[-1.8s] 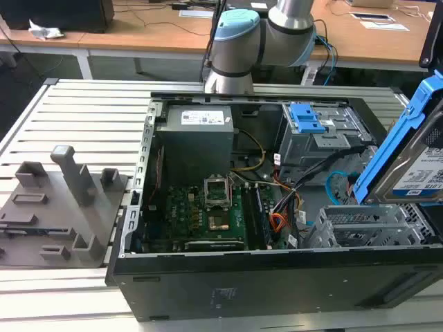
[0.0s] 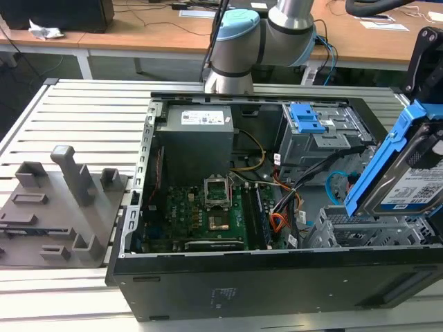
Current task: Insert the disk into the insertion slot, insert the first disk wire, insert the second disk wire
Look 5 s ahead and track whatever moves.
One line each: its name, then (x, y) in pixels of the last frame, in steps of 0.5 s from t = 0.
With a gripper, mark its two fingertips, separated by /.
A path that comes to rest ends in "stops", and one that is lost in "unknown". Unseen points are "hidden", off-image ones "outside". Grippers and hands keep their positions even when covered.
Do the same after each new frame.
hard disk in blue caddy: (425, 164) (422, 166) (420, 169) (417, 172) (414, 174) (410, 171) (408, 169) (406, 170) (403, 174) (401, 176) (397, 175)
gripper: (409, 144)/(423, 163) (406, 148)/(420, 167) (404, 150)/(418, 169) (401, 155)/(414, 174) (398, 158)/(411, 177) (395, 155)/(408, 173) (393, 152)/(405, 170) (391, 153)/(403, 172) (389, 157)/(400, 175) (386, 160)/(397, 178) (381, 157)/(392, 175)

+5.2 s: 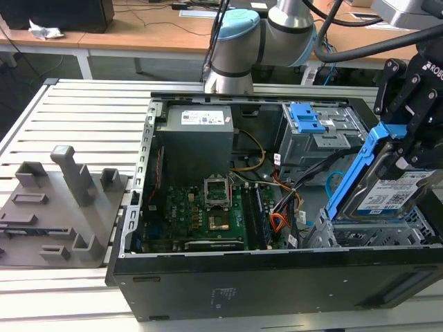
hard disk in blue caddy: (395, 174) (393, 177) (391, 180) (388, 186) (386, 188) (381, 195) (359, 227) (350, 240) stops
gripper: (380, 158)/(391, 175) (377, 161)/(387, 179) (375, 164)/(385, 182) (371, 169)/(381, 187) (370, 172)/(379, 189) (370, 172)/(379, 189) (369, 171)/(380, 191) (368, 167)/(382, 194) (366, 171)/(380, 197) (363, 174)/(377, 200) (360, 179)/(373, 204)

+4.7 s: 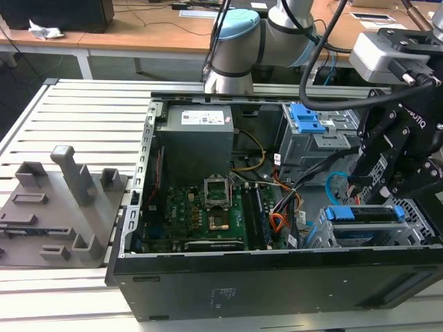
gripper: (362, 176)/(376, 202) (359, 180)/(372, 206) (364, 182)/(377, 207) (367, 183)/(381, 208) (368, 185)/(380, 207) (374, 196)/(374, 196) (374, 196)/(374, 196) (374, 196)/(374, 196) (370, 188)/(379, 204) (375, 179)/(383, 195) (370, 168)/(379, 183)

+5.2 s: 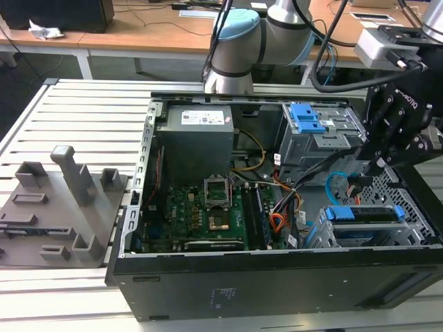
black power connector with colored wires: (359, 183) (359, 183) (359, 183) (358, 184) (358, 185) (357, 185) (358, 186) (361, 185) (366, 192) (370, 198) (373, 203)
gripper: (367, 162)/(375, 175) (369, 160)/(377, 173) (370, 166)/(377, 179) (365, 173)/(370, 186) (363, 175)/(369, 188) (365, 180)/(367, 184) (366, 180)/(367, 184) (372, 180)/(374, 184) (376, 187)/(378, 191) (383, 201)/(385, 205) (384, 205)/(386, 209)

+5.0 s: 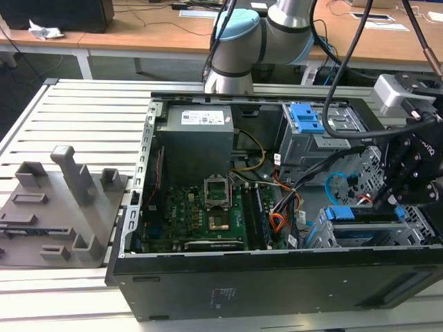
gripper: (384, 205)/(386, 209) (383, 203)/(385, 207) (383, 203)/(385, 207) (381, 203)/(383, 207) (381, 204)/(383, 208) (382, 205)/(384, 209) (382, 207)/(383, 211) (380, 208)/(382, 212) (380, 204)/(384, 213) (392, 190)/(395, 196) (401, 184)/(401, 184)

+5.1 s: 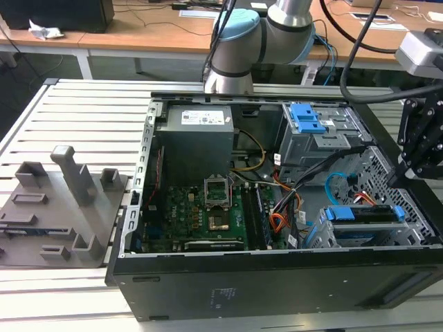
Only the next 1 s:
gripper: (401, 184)/(401, 184) (395, 184)/(395, 184) (377, 184)/(377, 185)

